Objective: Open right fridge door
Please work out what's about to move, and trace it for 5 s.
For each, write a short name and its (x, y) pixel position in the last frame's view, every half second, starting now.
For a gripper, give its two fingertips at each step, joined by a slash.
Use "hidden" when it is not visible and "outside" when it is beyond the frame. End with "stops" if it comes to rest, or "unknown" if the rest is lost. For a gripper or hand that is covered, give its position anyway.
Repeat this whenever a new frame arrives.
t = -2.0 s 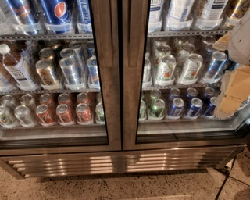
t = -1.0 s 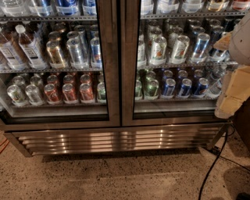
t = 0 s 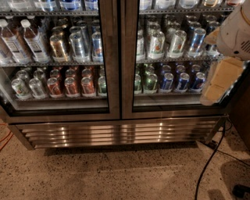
robot gripper with yellow fingers: (206, 102)/(205, 41) (193, 91)/(197, 35) (181, 79)/(190, 27) (170, 65)/(184, 17) (159, 52)/(178, 8) (155, 50)/(172, 8) (151, 49)/(167, 8) (149, 42)/(164, 2) (147, 38)/(162, 0) (139, 33)/(154, 0) (135, 30)/(149, 0)

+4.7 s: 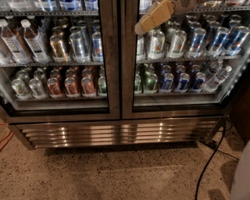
robot gripper with yellow fingers: (137, 31)/(152, 0) (134, 30)/(148, 0) (130, 30)/(142, 0) (127, 29)/(137, 0) (123, 28)/(130, 0) (121, 29)/(127, 1) (120, 32)/(123, 5) (120, 33)/(120, 8) stops

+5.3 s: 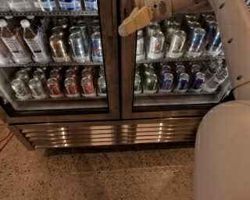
steel-framed glass fridge door: (184, 57) (184, 57) (184, 57) (185, 61) (185, 61) (185, 61) (185, 61) (185, 61) (185, 61) (185, 62) (168, 60)
robot gripper with yellow fingers: (121, 33)/(120, 9) (121, 33)/(120, 9) (120, 32)/(120, 9) (121, 32)/(117, 11) (121, 32)/(117, 11) (121, 32)/(117, 11) (120, 29)/(117, 11) (118, 23)/(117, 11) (116, 18)/(117, 12) (114, 21)/(116, 15) (114, 22)/(115, 17)

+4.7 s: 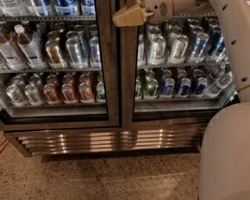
steel-framed glass fridge door: (185, 62) (159, 59) (150, 57) (151, 56) (151, 57) (152, 57) stops
robot gripper with yellow fingers: (114, 21)/(116, 15) (114, 22)/(115, 18) (113, 23)/(115, 19) (116, 23)/(117, 19) (122, 21)/(123, 17) (116, 25)/(116, 20) (109, 29)/(109, 24) (102, 31)/(103, 25) (86, 32)/(87, 26) (73, 55)/(73, 49) (56, 65)/(57, 60)

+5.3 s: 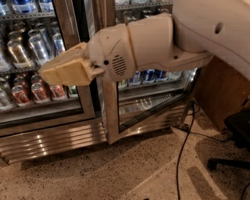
robot gripper with yellow fingers: (41, 74)/(41, 70) (25, 110)/(26, 105) (20, 122)/(21, 117) (23, 129)/(25, 124) (27, 143)/(29, 138) (33, 142)/(36, 137) (45, 136)/(48, 131) (51, 130)/(54, 126) (51, 121)/(54, 118) (50, 116)/(53, 113) (56, 114)/(59, 111)

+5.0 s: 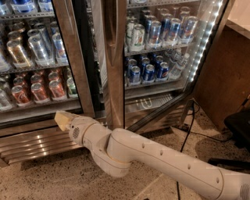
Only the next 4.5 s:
steel-framed glass fridge door: (157, 61) (157, 61) (158, 61) (158, 61) (159, 61) (159, 62) (160, 62) stops
robot gripper with yellow fingers: (56, 114)/(59, 111) (52, 107)/(55, 104) (45, 98)/(48, 95) (37, 86)/(41, 83) (44, 80)/(48, 79) (57, 82)/(62, 81) (64, 89)/(68, 88) (63, 89)/(66, 88) (64, 94)/(66, 93) (64, 99)/(66, 96)

